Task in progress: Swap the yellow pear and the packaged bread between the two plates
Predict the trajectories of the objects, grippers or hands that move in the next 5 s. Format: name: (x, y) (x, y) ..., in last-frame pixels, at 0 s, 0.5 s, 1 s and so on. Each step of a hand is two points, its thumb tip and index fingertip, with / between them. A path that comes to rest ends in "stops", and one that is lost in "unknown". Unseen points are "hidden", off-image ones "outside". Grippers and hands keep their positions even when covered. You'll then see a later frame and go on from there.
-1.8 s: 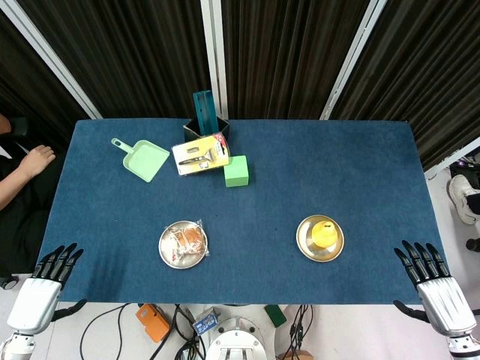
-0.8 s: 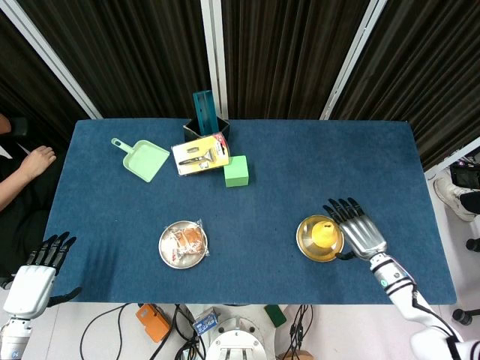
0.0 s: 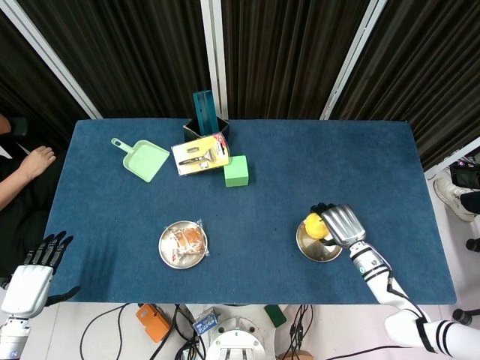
yellow pear: (317, 226) (278, 220) (248, 216) stops
packaged bread: (187, 241) (187, 241) (187, 241) (187, 241) (187, 241) (187, 238) (217, 240) (247, 250) (268, 259) (264, 257) (263, 254)
left robot hand: (79, 287)/(73, 236) (78, 287)/(71, 236) (80, 288)/(74, 237) (107, 291)/(107, 239) (169, 279)/(175, 229) (182, 260)/(188, 223) (209, 257)/(217, 224) (240, 267)/(253, 229) (265, 269)/(280, 226) (263, 241)/(271, 193) (257, 234)/(265, 195)
right robot hand: (321, 241)/(311, 210) (281, 234)/(267, 199) (253, 231)/(238, 190) (293, 248)/(286, 198) (375, 283)/(384, 229) (378, 288)/(384, 234) (377, 287)/(383, 232) (379, 285)/(383, 229) stops

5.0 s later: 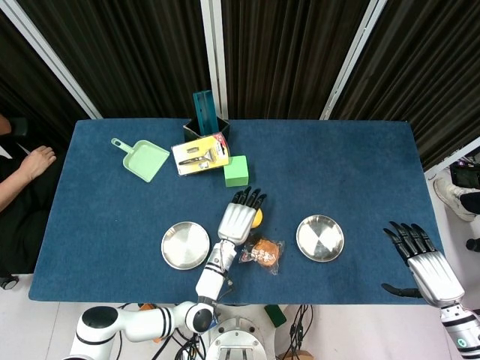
yellow pear: (250, 215) (246, 216) (195, 228) (187, 242) (185, 246) stops
packaged bread: (263, 254) (264, 254) (264, 254) (264, 254) (264, 254) (264, 254) (264, 254) (266, 256) (313, 228) (319, 231) (320, 231)
left robot hand: (257, 234)/(265, 195) (252, 230)/(256, 201) (205, 239)/(205, 214) (198, 252)/(200, 228) (194, 261)/(202, 228) (164, 268)/(173, 227) (112, 283)/(109, 238) (107, 279)/(103, 234) (112, 278)/(108, 233) (117, 279)/(116, 234) (90, 291)/(84, 246)
right robot hand: (382, 284)/(384, 229) (380, 284)/(382, 229) (377, 286)/(378, 231) (375, 287)/(375, 232) (374, 286)/(373, 232) (345, 283)/(336, 230) (271, 275)/(251, 229) (259, 265)/(248, 239) (309, 236)/(299, 207) (313, 241)/(297, 203) (360, 267)/(359, 222)

